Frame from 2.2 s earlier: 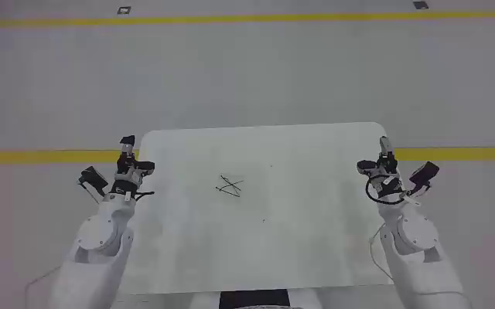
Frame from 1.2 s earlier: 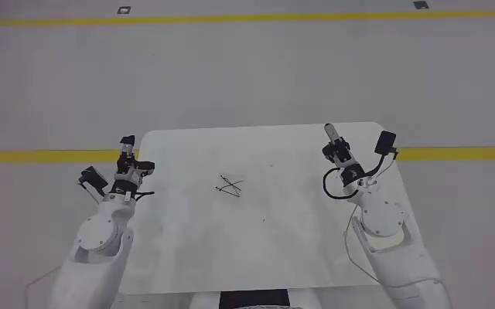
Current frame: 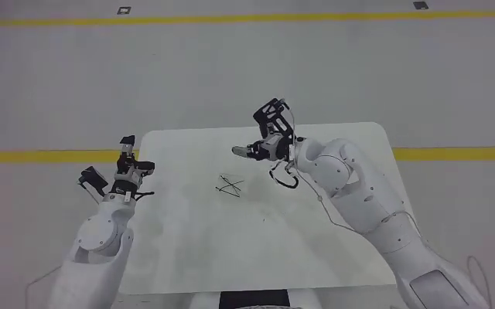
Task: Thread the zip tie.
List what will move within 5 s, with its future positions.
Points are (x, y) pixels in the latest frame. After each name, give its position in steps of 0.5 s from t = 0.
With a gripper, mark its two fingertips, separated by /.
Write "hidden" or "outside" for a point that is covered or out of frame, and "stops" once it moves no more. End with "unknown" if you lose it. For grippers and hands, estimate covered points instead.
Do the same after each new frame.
robot's right gripper: (231, 153)/(261, 128) (228, 172)/(254, 140) (224, 187)/(243, 151) (223, 192)/(242, 158) (220, 200)/(238, 167) (218, 201)/(238, 169) (212, 203)/(232, 171) (210, 207)/(230, 175) (218, 197)/(227, 184) stops

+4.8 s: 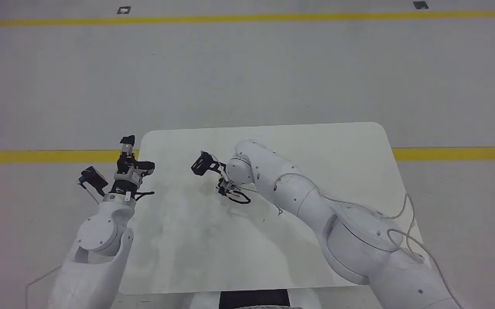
black zip tie: (227, 192) (227, 192) (227, 192) (228, 192) (228, 189) (223, 186) (213, 189) (203, 189) (195, 177) (190, 164) (188, 152)
robot's right gripper: (220, 192)/(224, 187) (220, 194)/(225, 187) (221, 193)/(224, 189) (222, 192)/(222, 192) (222, 185)/(223, 185) (214, 178)/(215, 178) (207, 180)/(208, 180) (198, 182)/(199, 182) (188, 169)/(188, 169) (190, 152)/(190, 152) (191, 136)/(191, 137)

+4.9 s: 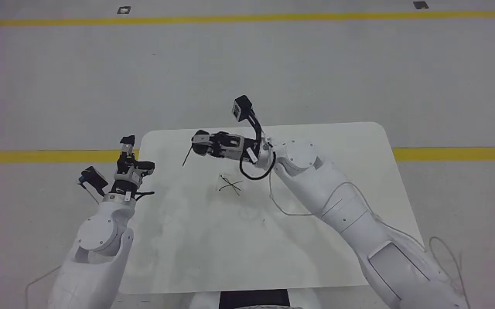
black zip tie: (188, 153) (189, 146) (191, 139) (194, 140) (197, 138) (198, 131) (198, 131) (198, 132) (196, 135) (191, 141) (194, 143)
robot's left gripper: (148, 163)/(129, 137) (148, 163)/(129, 137) (152, 162)/(141, 140) (144, 154)/(144, 141) (140, 148)/(160, 145) (135, 138)/(174, 151) (140, 135)/(185, 162) (143, 128)/(189, 157) (143, 126)/(189, 155) (154, 129)/(196, 161) (158, 131)/(195, 162)
robot's right gripper: (191, 139)/(191, 140) (192, 133)/(192, 133) (196, 129)/(196, 129) (197, 130)/(197, 131) (202, 131)/(202, 132) (203, 122)/(203, 123) (203, 119)/(203, 119) (202, 125)/(203, 126) (200, 127)/(200, 127) (195, 132)/(196, 133) (199, 134)/(199, 134)

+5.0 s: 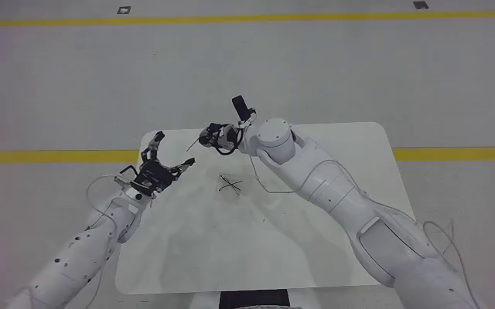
black zip tie: (194, 143) (193, 144) (191, 144) (190, 144) (189, 144) (189, 143) (187, 138) (182, 137) (183, 140) (188, 143) (193, 148)
robot's left gripper: (158, 131)/(195, 162) (171, 138)/(192, 159) (176, 138)/(193, 157) (182, 141)/(191, 151) (184, 141)/(190, 148) (187, 144)/(187, 145) (185, 142)/(185, 142) (175, 145)/(175, 145) (178, 146)/(178, 146) (192, 155)/(192, 154) (188, 155)/(188, 154)
robot's right gripper: (199, 134)/(199, 134) (197, 135)/(197, 135) (195, 136)/(195, 137) (194, 136)/(195, 136) (193, 135)/(194, 136) (193, 137)/(193, 137) (192, 115)/(210, 141) (198, 115)/(216, 141) (205, 121)/(217, 147) (209, 125)/(215, 153) (217, 127)/(214, 159)

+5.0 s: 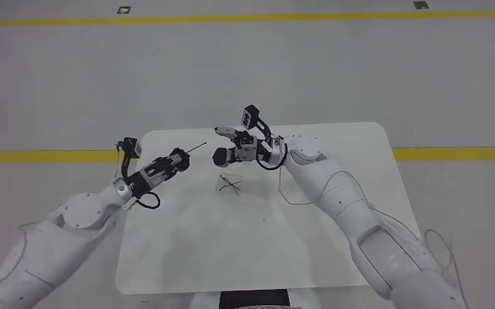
black zip tie: (193, 148) (193, 156) (194, 161) (194, 161) (194, 161) (194, 161) (193, 162) (192, 162) (188, 165) (185, 169) (183, 169)
robot's left gripper: (188, 155)/(188, 154) (186, 161)/(186, 161) (184, 167)/(184, 167) (184, 167)/(184, 167) (184, 167)/(184, 167) (184, 167)/(184, 167) (184, 167)/(184, 167) (189, 171)/(182, 160) (193, 177)/(177, 155) (193, 171)/(187, 163) (193, 171)/(190, 165)
robot's right gripper: (217, 127)/(214, 159) (217, 131)/(212, 163) (218, 131)/(209, 164) (205, 152)/(204, 157) (205, 151)/(204, 162) (203, 155)/(203, 161) (204, 158)/(204, 158) (204, 157)/(204, 158) (200, 161)/(200, 161) (196, 164)/(196, 165) (195, 165)/(195, 166)

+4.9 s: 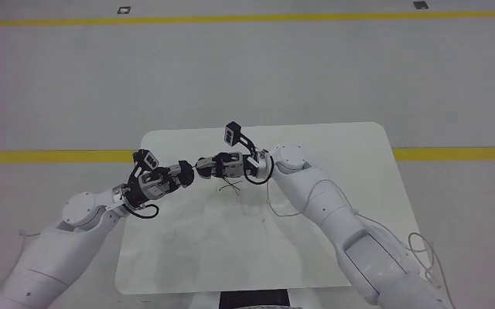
black zip tie: (183, 169) (183, 170) (182, 171) (181, 171) (174, 171) (166, 169) (155, 169) (156, 167) (155, 163) stops
robot's left gripper: (193, 171)/(190, 165) (191, 169)/(190, 167) (191, 170)/(189, 167) (189, 170)/(189, 170) (181, 169)/(181, 169) (176, 166)/(176, 166) (162, 167)/(162, 166) (163, 164)/(162, 164) (160, 157)/(160, 157) stops
robot's right gripper: (195, 165)/(195, 166) (194, 166)/(194, 167) (193, 168)/(193, 168) (195, 165)/(195, 167) (215, 140)/(214, 168) (216, 140)/(215, 168) (216, 140)/(215, 168) (216, 140)/(215, 168) (216, 140)/(215, 168) (213, 175)/(246, 171) (222, 182)/(253, 159)

